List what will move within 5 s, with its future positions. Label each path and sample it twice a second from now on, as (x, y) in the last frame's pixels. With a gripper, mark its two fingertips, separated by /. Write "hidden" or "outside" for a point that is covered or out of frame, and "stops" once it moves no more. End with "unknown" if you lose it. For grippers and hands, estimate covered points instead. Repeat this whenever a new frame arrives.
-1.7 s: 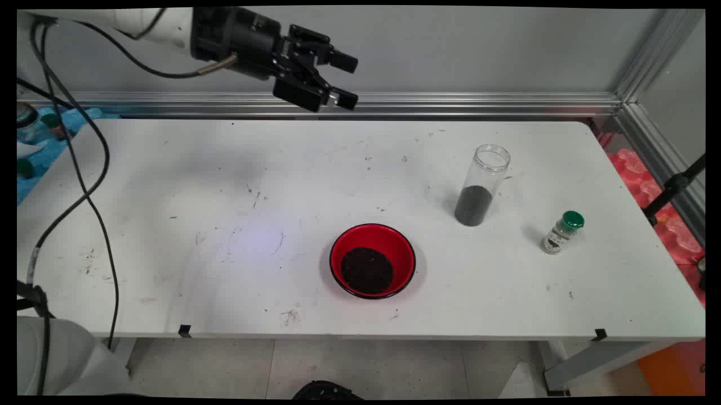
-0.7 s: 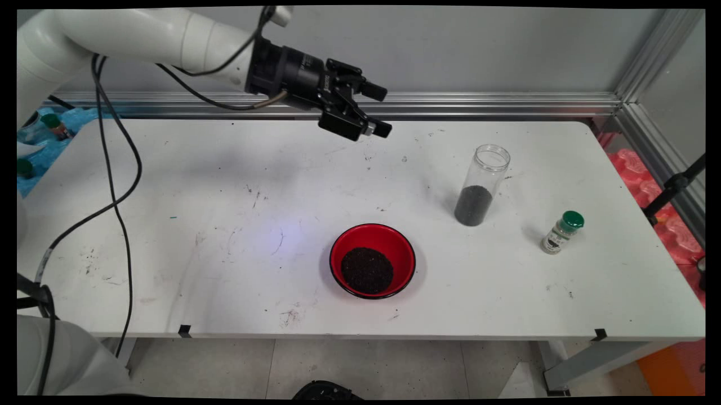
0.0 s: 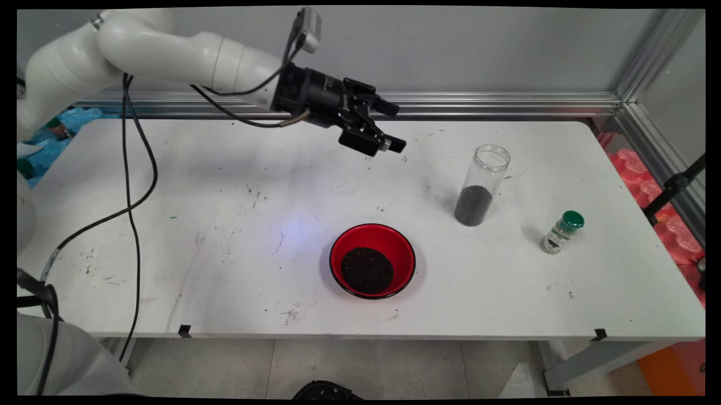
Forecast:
black two-finger gripper: (398, 111)/(404, 146) (410, 127)/(418, 162) (422, 142)/(431, 177) (432, 151)/(442, 185) (443, 160)/(454, 194) (452, 167)/(462, 200) (457, 171)/(467, 203) (464, 176)/(473, 207) (469, 180)/(478, 207) (473, 183)/(482, 207) (477, 185)/(486, 205)

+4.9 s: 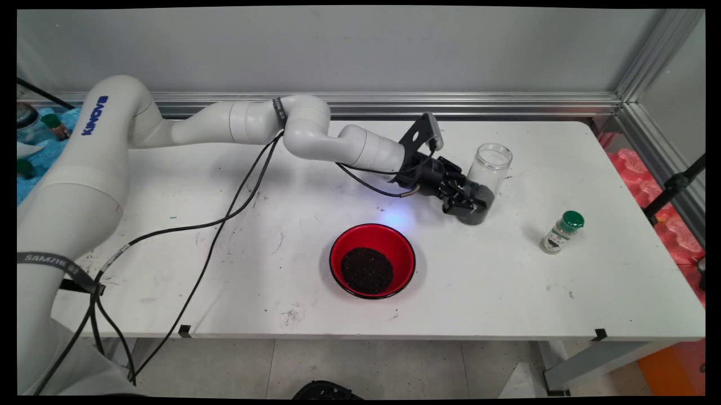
clear jar with dark granules: (484, 183) (484, 180) (484, 176) (482, 166) (473, 153) (456, 141) (435, 132) (412, 130) (397, 133) (387, 140) (378, 148)
black two-finger gripper: (477, 186)/(486, 206) (477, 182)/(486, 203) (477, 179)/(486, 199) (476, 170)/(484, 191) (468, 157)/(475, 179) (451, 145)/(458, 168) (430, 136)/(437, 161) (409, 133)/(415, 158) (395, 135)/(398, 162) (388, 139)/(387, 168) (380, 143)/(376, 174)

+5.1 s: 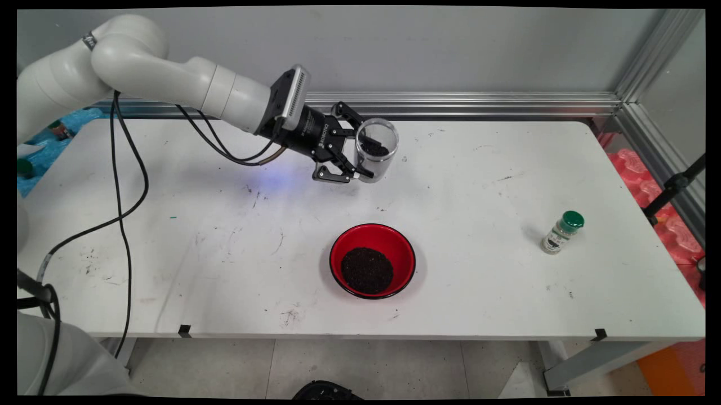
clear jar with dark granules: (375, 150) (369, 161) (364, 172) (360, 181) (360, 188) (363, 195) (371, 196) (377, 194) (380, 193) stops
black two-finger gripper: (379, 144)/(373, 175) (375, 150)/(366, 181) (373, 156)/(361, 185) (374, 162)/(360, 189) (376, 170)/(362, 192) (382, 175)/(367, 192) (390, 175)/(374, 190) (397, 174)/(381, 187) (401, 174)/(386, 184) (404, 174)/(390, 181) (407, 174)/(393, 179)

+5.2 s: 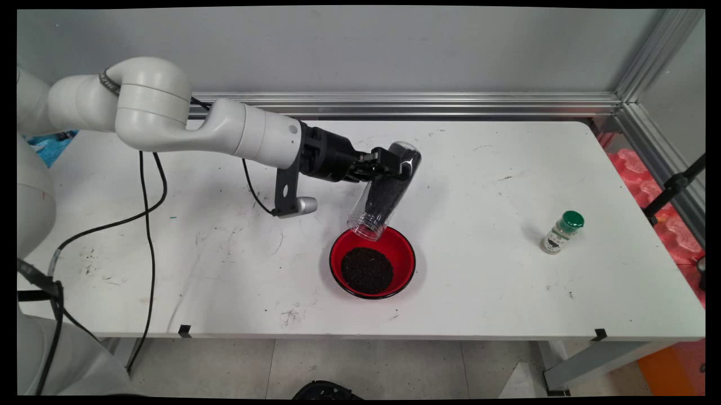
clear jar with dark granules: (385, 190) (388, 187) (390, 183) (392, 180) (393, 179) (394, 178) (394, 177) (392, 175) (389, 176) stops
black two-finger gripper: (408, 174)/(394, 179) (411, 173)/(397, 176) (414, 169)/(401, 171) (417, 166)/(402, 169) (417, 164)/(403, 168) (418, 162)/(403, 167) (417, 159)/(403, 166) (415, 156)/(401, 165) (410, 156)/(397, 167) (406, 156)/(392, 171) (403, 154)/(390, 173)

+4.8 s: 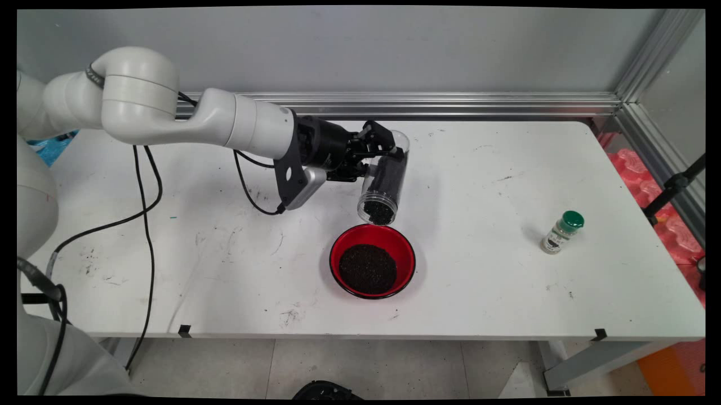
clear jar with dark granules: (385, 178) (386, 175) (387, 172) (390, 168) (395, 165) (399, 157) (410, 150) (421, 146) (438, 146) (453, 150) (468, 153)
black two-finger gripper: (403, 155)/(390, 173) (403, 152)/(389, 173) (402, 149)/(389, 173) (402, 145)/(390, 173) (402, 146)/(391, 177) (403, 144)/(394, 178) (410, 144)/(403, 175) (420, 143)/(416, 172) (433, 146)/(434, 172) (447, 150)/(449, 175) (461, 155)/(464, 179)

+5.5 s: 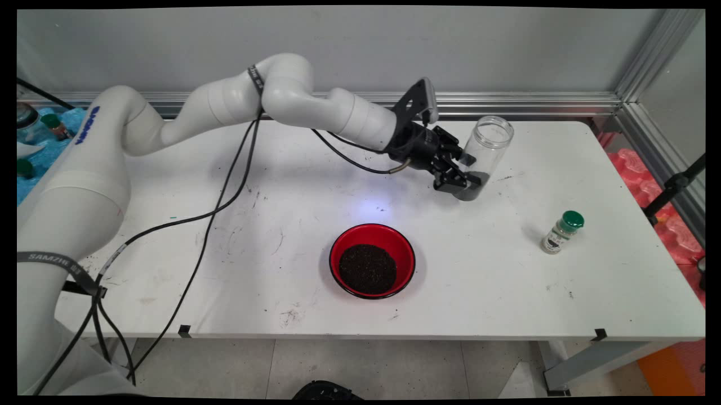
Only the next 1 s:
clear jar with dark granules: (483, 158) (492, 164) (500, 170)
black two-finger gripper: (475, 160)/(480, 182) (484, 166)/(490, 188) (492, 172)/(499, 194)

